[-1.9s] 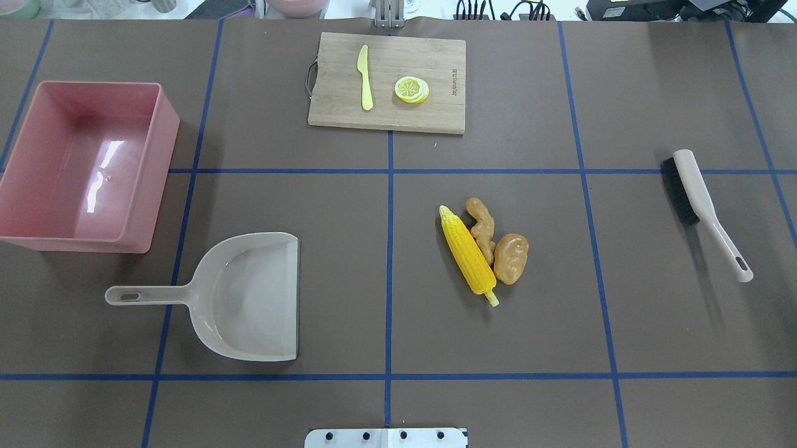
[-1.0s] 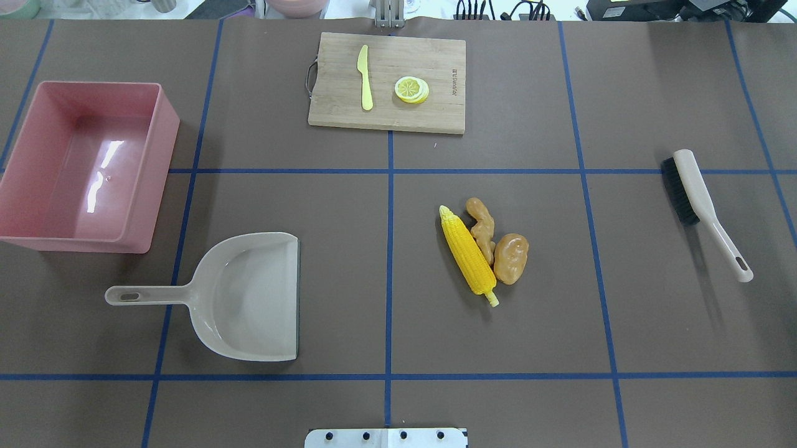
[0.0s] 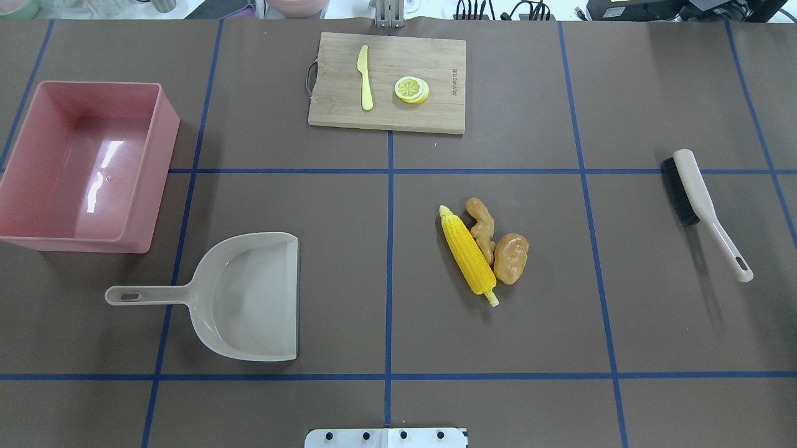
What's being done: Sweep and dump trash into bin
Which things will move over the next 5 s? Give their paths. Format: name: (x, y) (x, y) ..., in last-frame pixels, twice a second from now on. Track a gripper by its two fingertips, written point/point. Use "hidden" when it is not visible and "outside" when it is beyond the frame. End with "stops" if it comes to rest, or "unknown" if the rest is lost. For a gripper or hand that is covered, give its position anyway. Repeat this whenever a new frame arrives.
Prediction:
white brush with black bristles: (701, 207) (701, 207) (701, 207) (701, 207) (701, 207) (701, 207) (702, 206) (704, 205) (706, 205) (702, 198) (692, 187)
robot's left gripper: outside outside outside outside outside/(17, 137) (77, 146)/(108, 181) (141, 184)/(161, 229) (159, 232)/(166, 286) (161, 259)/(163, 313) (170, 271)/(171, 322) (173, 283)/(173, 334)
robot's right gripper: outside outside outside (773, 265)/outside (745, 254)/(796, 253) (726, 250)/(773, 249) (718, 263)/(763, 262) (716, 273)/(747, 272) (722, 274)/(737, 273) (714, 265)/(728, 265) (705, 252)/(720, 251)

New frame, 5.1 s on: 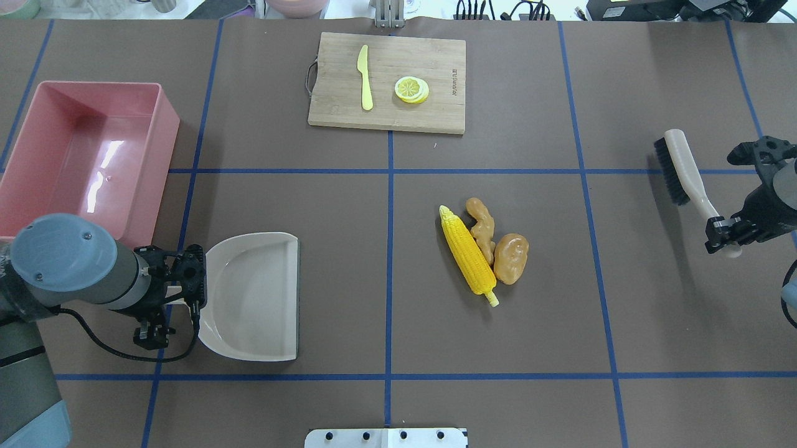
beige dustpan: (237, 296) (237, 296) (237, 296) (237, 296) (237, 296) (238, 300) (238, 299) (272, 276) (307, 241) (347, 216) (361, 226)
white brush with black bristles: (691, 185) (693, 175) (694, 165) (694, 158) (689, 159) (686, 168) (680, 166) (593, 181) (564, 205) (574, 225) (572, 230)
robot's left gripper: (173, 284)/(173, 334) (172, 286)/(172, 335) (173, 286)/(172, 335) (169, 289)/(167, 338) (174, 289)/(173, 334) (178, 304)/(177, 322) (174, 303)/(174, 322) (206, 283)/(205, 301) (250, 231)/(250, 248) (290, 215)/(291, 230) (317, 228)/(317, 244)
robot's right gripper: (706, 251)/(720, 250) (710, 248)/(724, 247) (709, 236)/(724, 236) (708, 228)/(723, 228) (711, 230)/(725, 229) (711, 242)/(724, 241) (690, 237)/(701, 238) (610, 244)/(620, 246) (576, 277)/(585, 278) (588, 291)/(597, 293) (587, 295)/(596, 298)

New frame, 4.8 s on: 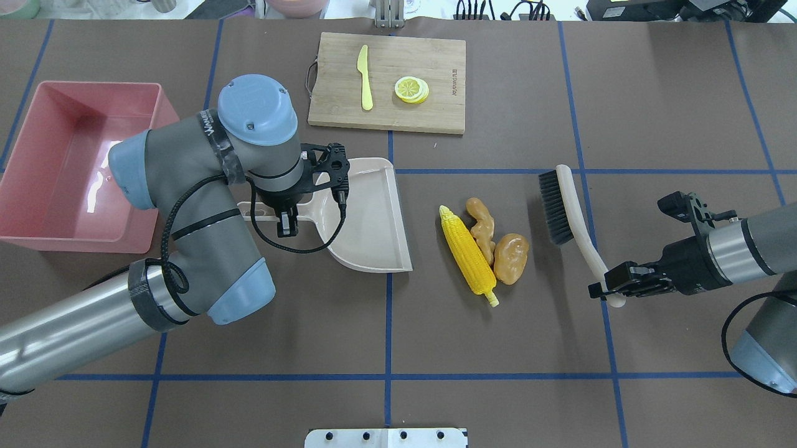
beige dustpan: (351, 215) (375, 240) (386, 251) (389, 254) (389, 255) (388, 255) (387, 255) (385, 255) (383, 253) (382, 249) (382, 244)
white brush with black bristles: (574, 225) (570, 237) (556, 254) (538, 273) (498, 276) (452, 275) (436, 270) (466, 252) (535, 222) (562, 201) (532, 205)
yellow corn cob: (468, 254) (468, 254) (464, 256) (458, 258) (432, 264) (406, 270) (400, 271) (402, 272) (402, 270) (401, 266) (400, 261)
tan ginger root: (482, 228) (482, 228) (479, 228) (475, 228) (461, 217) (450, 205) stops
brown potato: (511, 258) (511, 258) (506, 259) (498, 262) (464, 255) (423, 243) (401, 232) (395, 229) (394, 227) (392, 223) (389, 218)
robot's left gripper: (305, 215)/(306, 230) (326, 243)/(326, 259) (333, 251)/(333, 267) (334, 252)/(334, 267) (333, 252)/(333, 268) (333, 251)/(333, 267) (332, 252)/(332, 268) (331, 252)/(331, 267) (329, 250)/(329, 266) stops
robot's right gripper: (588, 293)/(597, 296) (580, 302)/(589, 306) (558, 324)/(568, 328) (542, 342)/(552, 346) (503, 346)/(514, 349) (443, 345)/(455, 349) (411, 347)/(424, 350) (453, 329)/(467, 333) (548, 293)/(560, 293) (594, 273)/(605, 271) (552, 270)/(563, 267)

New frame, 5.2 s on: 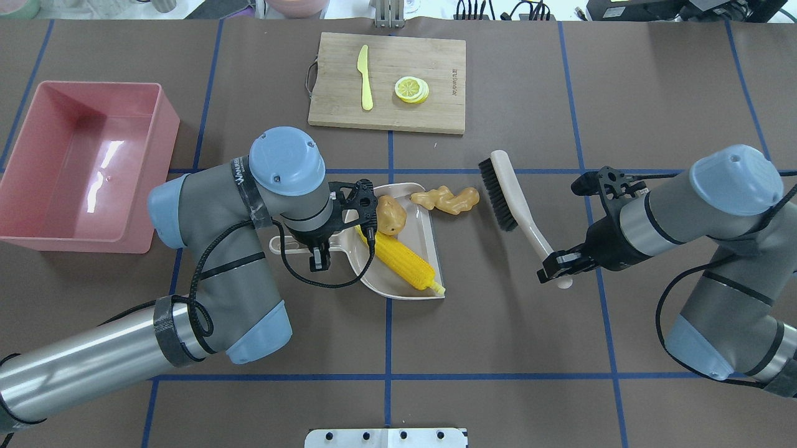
white brush with black bristles: (517, 209) (484, 227) (462, 231) (444, 239) (422, 245) (425, 237) (452, 218) (488, 202) (488, 206) (458, 217) (447, 221)
tan ginger root: (446, 200) (444, 197) (433, 196) (423, 199) (415, 204) (416, 204) (416, 201) (417, 199) (417, 197) (411, 197) (399, 193)
brown potato: (389, 215) (387, 213) (386, 213) (385, 213) (383, 212) (381, 212) (381, 211) (380, 208) (381, 207) (380, 205) (374, 205)
robot's right gripper: (539, 278)/(550, 275) (505, 295)/(516, 293) (479, 301)/(491, 299) (458, 307)/(471, 306) (425, 317)/(439, 317) (427, 310)/(442, 310) (475, 276)/(489, 276) (506, 270)/(519, 267) (500, 272)/(513, 269) (475, 282)/(489, 280) (459, 287)/(473, 285)

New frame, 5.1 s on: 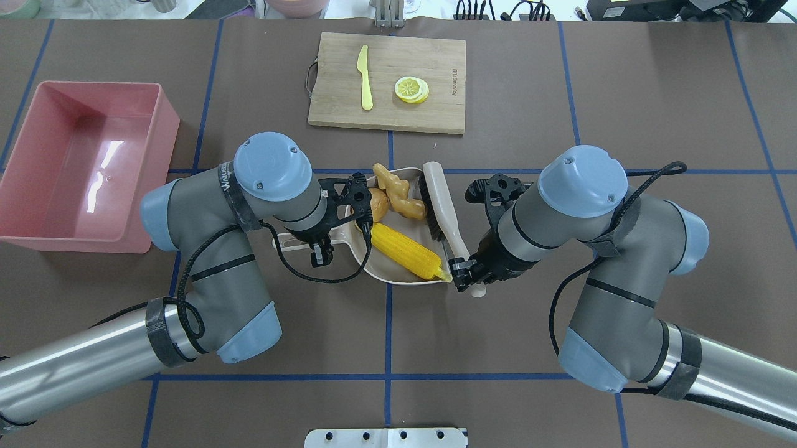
beige dustpan: (389, 228) (397, 220) (403, 207) (372, 153) (341, 100) (286, 59) (183, 43) (87, 36) (25, 77) (1, 113) (0, 125)
white brush with black bristles: (446, 221) (464, 195) (520, 152) (592, 168) (664, 184) (706, 198) (690, 208) (677, 217) (671, 223) (668, 223) (665, 224)
yellow corn cob: (403, 249) (410, 243) (416, 229) (389, 174) (362, 119) (309, 78) (209, 63) (112, 58) (37, 104) (4, 144) (0, 159)
tan ginger root: (397, 193) (404, 187) (408, 172) (377, 122) (346, 71) (294, 34) (200, 22) (109, 20) (38, 65) (1, 106) (1, 128)
brown potato: (374, 205) (377, 199) (379, 187) (344, 135) (309, 83) (252, 44) (151, 31) (58, 26) (2, 65) hidden hidden
robot's left gripper: (329, 237)/(331, 252) (333, 232)/(335, 248) (343, 225)/(346, 240) (340, 194)/(345, 209) (287, 123)/(295, 139) (231, 91)/(239, 106) (131, 73)/(139, 88) (24, 79)/(30, 94) outside outside outside
robot's right gripper: (459, 287)/(472, 285) (470, 264)/(484, 263) (529, 214)/(542, 215) (629, 214)/(642, 215) (708, 248)/(722, 248) (731, 260)/(745, 259) (714, 266)/(728, 267) (692, 282)/(706, 282) (687, 287)/(701, 287) (683, 286)/(697, 286) (674, 283)/(708, 283)

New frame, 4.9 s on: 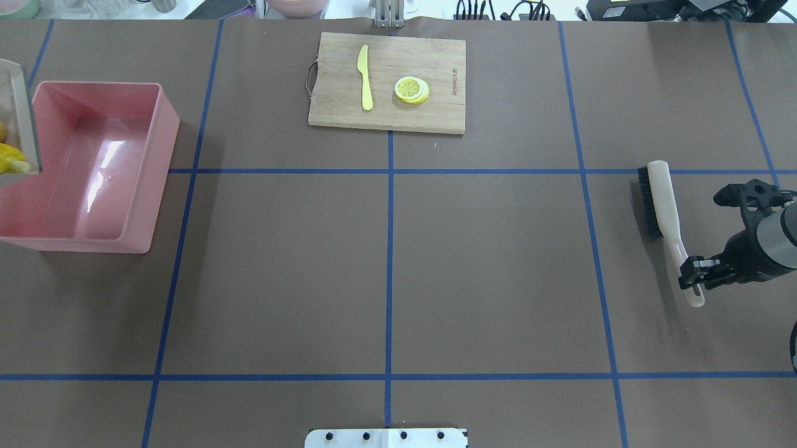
beige dustpan: (0, 124) (0, 130) (0, 135) (0, 145) (0, 154) hidden hidden (0, 60) (16, 26) (114, 41) (197, 113)
yellow corn cob: (0, 158) (1, 164) (2, 170) (61, 173) (80, 186) (85, 184) stops
tan ginger root: (0, 128) (4, 126) (8, 124) (87, 184) (129, 218) stops
robot's left gripper: outside outside outside outside outside outside outside outside outside (32, 66)/(36, 84) (154, 146)/(152, 163)
robot's right gripper: (676, 284)/(704, 284) (670, 282)/(715, 282) (689, 266)/(736, 264) (774, 231)/outside outside outside outside outside outside outside outside

